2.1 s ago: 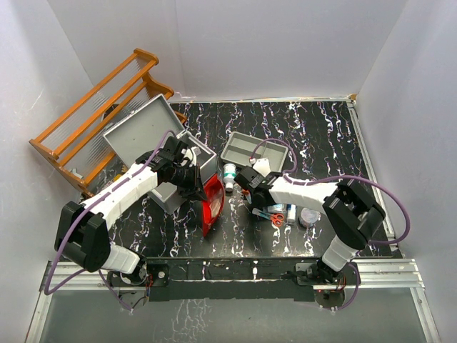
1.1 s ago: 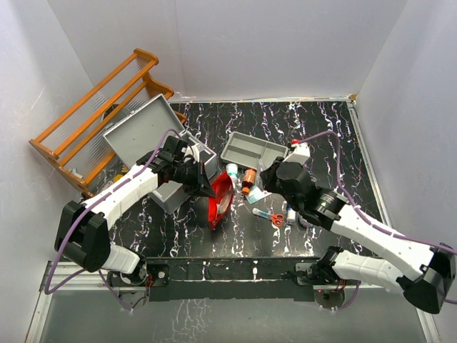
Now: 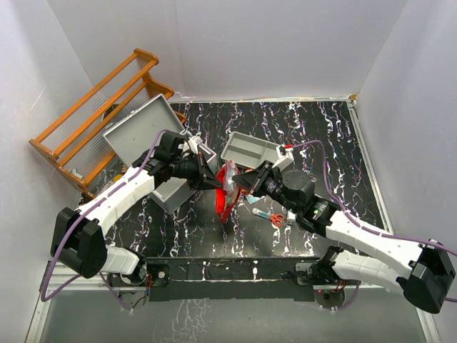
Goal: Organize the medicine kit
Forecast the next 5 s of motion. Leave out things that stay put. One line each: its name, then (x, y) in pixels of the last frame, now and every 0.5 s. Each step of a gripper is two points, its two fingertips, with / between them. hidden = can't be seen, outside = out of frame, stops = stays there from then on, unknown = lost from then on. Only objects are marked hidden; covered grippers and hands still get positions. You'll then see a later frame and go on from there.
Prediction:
red zip pouch: (227, 192) (227, 191) (226, 191) (226, 194) (225, 197) (225, 201) (225, 203) (223, 204) (217, 204) (211, 204) (212, 203)
clear plastic packet: (231, 177) (231, 181) (231, 185) (230, 189) (228, 192) (227, 197) (228, 201) (227, 203) (221, 201) (215, 201) (216, 199)
robot's left gripper: (223, 187)/(223, 186) (223, 186)/(224, 185) (223, 185)/(224, 185) (220, 189)/(221, 188) (218, 193)/(219, 193) (220, 196)/(220, 196) (220, 197)/(220, 196) (216, 197)/(217, 197) (212, 198)/(213, 198) (204, 200)/(204, 199) (205, 197)/(206, 197)
robot's right gripper: (233, 176)/(235, 176) (236, 175)/(237, 175) (235, 178)/(241, 179) (231, 185)/(237, 186) (232, 182)/(244, 183) (231, 187)/(242, 187) (225, 189)/(237, 189) (234, 192)/(242, 192) (225, 185)/(241, 186) (257, 178)/(270, 182) (266, 189)/(273, 190)

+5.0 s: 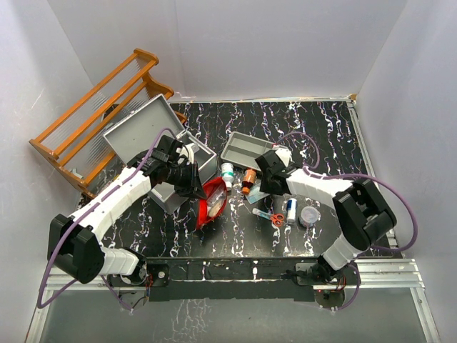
red zip pouch: (212, 203) (214, 202) (214, 202) (216, 202) (216, 203) (218, 203) (220, 203) (222, 203) (225, 201) (228, 195) (228, 192)
clear plastic packet: (216, 199) (218, 199) (219, 198) (220, 198) (221, 199) (222, 199) (224, 199) (226, 200) (230, 199) (231, 195) (232, 192)
light blue flat packet: (258, 194) (259, 194) (263, 197) (268, 200) (267, 202) (264, 197) (256, 186) (236, 182) (228, 188) stops
robot's left gripper: (205, 197)/(206, 197) (207, 197)/(208, 197) (207, 198)/(208, 198) (209, 197)/(210, 197) (211, 198)/(211, 198) (211, 198)/(212, 198) (214, 198)/(214, 197) (216, 196)/(217, 196) (219, 191)/(220, 191) (222, 188)/(222, 188) (222, 186)/(223, 185)
robot's right gripper: (265, 189)/(273, 190) (259, 185)/(270, 185) (267, 192)/(277, 190) (263, 188)/(274, 190) (263, 195)/(272, 197) (266, 193)/(268, 193) (256, 173)/(259, 174) (231, 177)/(234, 177) (227, 178)/(229, 178) (226, 176)/(227, 176) (225, 181)/(227, 181)

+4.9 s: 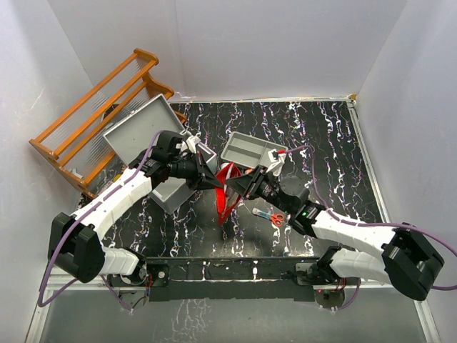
red zip pouch: (228, 192) (227, 192) (226, 192) (226, 192) (225, 194) (223, 197) (221, 200) stops
light blue flat packet: (230, 187) (229, 191) (228, 192) (228, 192) (228, 194) (226, 197) (223, 199) stops
robot's left gripper: (222, 186)/(223, 185) (222, 185)/(223, 185) (221, 187)/(221, 187) (221, 187)/(221, 187) (220, 188)/(221, 187) (218, 193)/(219, 193) (216, 195)/(217, 195) stops
robot's right gripper: (226, 180)/(228, 180) (227, 185)/(230, 186) (225, 189)/(229, 190) (226, 181)/(235, 182) (229, 183)/(235, 185) (230, 187)/(231, 188) (224, 202)/(226, 203) (221, 189)/(226, 191) (220, 187)/(230, 189) (222, 197)/(229, 199) (226, 193)/(228, 193)

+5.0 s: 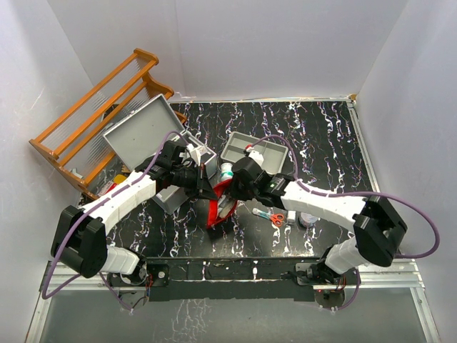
orange-handled scissors: (273, 218) (273, 218) (273, 218) (273, 218) (273, 218) (267, 217) (263, 219) (263, 220) (263, 220) (260, 216) (252, 202)
slim teal and white sachet: (263, 214) (263, 214) (263, 214) (263, 214) (263, 214) hidden hidden hidden hidden hidden (266, 206)
robot's right gripper: (226, 192)/(228, 193) (225, 192)/(234, 194) (236, 186)/(251, 190) (263, 200)/(280, 202) (264, 217)/(280, 213) (262, 213)/(269, 212) (260, 215)/(270, 214) (260, 217)/(269, 216) (260, 223)/(267, 222) (263, 223)/(265, 223) (253, 209)/(255, 209)

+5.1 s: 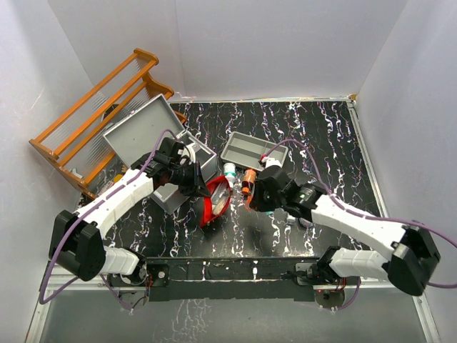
red zip pouch: (216, 201) (219, 195) (219, 192) (220, 187) (219, 190) (218, 194) (216, 204) (218, 204) (219, 204) (228, 205) (243, 207)
light blue flat packet: (219, 197) (222, 192) (223, 188) (225, 184) (224, 186) (221, 190) (220, 200) (222, 200) (223, 200) (232, 201) (246, 204)
orange-handled scissors: (251, 201) (232, 188) hidden hidden hidden hidden hidden hidden hidden hidden hidden
slim teal and white sachet: (266, 206) (266, 206) (266, 206) (266, 206) (266, 206) (266, 206) (266, 206) (266, 206) (267, 205) (268, 198) (265, 191)
robot's left gripper: (210, 195)/(211, 195) (212, 191)/(213, 191) (217, 183)/(218, 183) (218, 180)/(219, 179) (217, 181)/(217, 181) (211, 189)/(212, 189) (211, 200)/(212, 200) (213, 199)/(214, 198) (213, 198)/(214, 198) (219, 201)/(220, 201) (242, 202)/(242, 202)
robot's right gripper: (251, 205)/(253, 205) (230, 189)/(232, 189) (218, 190)/(219, 190) (219, 190)/(223, 190) (229, 187)/(233, 187) (251, 190)/(265, 192) (259, 202)/(275, 202) (260, 203)/(271, 203) (263, 202)/(268, 202) (266, 192)/(270, 193) (265, 185)/(268, 187)

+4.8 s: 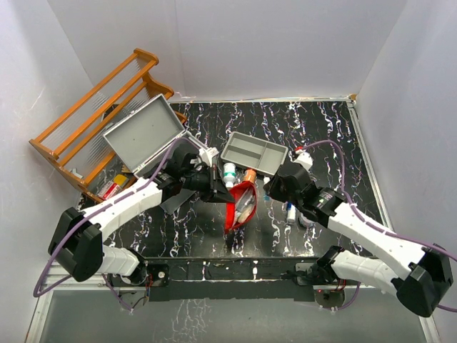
red zip pouch: (241, 206) (246, 209) (250, 212) (250, 212) (250, 212) (250, 211) (250, 211) (249, 213) (249, 213) (250, 210) (251, 207)
light blue flat packet: (244, 202) (250, 206) (253, 209) (253, 209) (254, 209) (254, 209) (253, 209) (252, 210) (252, 210) hidden hidden
slim teal and white sachet: (267, 189) (262, 194) (258, 200) (256, 204) (257, 204) (256, 204) (255, 206) (254, 210) (253, 209) (253, 206) (254, 203)
robot's left gripper: (234, 200)/(235, 200) (246, 205)/(246, 204) (247, 203)/(248, 202) (247, 203)/(247, 203) (247, 203)/(247, 203) (247, 203)/(247, 203) (247, 203)/(247, 202) (245, 205)/(246, 205) (245, 206)/(246, 205) (245, 206)/(246, 206) (235, 208)/(244, 205)
robot's right gripper: (265, 186)/(269, 187) (265, 187)/(268, 189) (255, 194)/(260, 197) (255, 197)/(262, 201) (257, 199)/(262, 201) (260, 200)/(262, 201) (251, 200)/(258, 203) (257, 188)/(268, 188) (260, 193)/(268, 191) (255, 188)/(258, 188) (264, 186)/(266, 187)

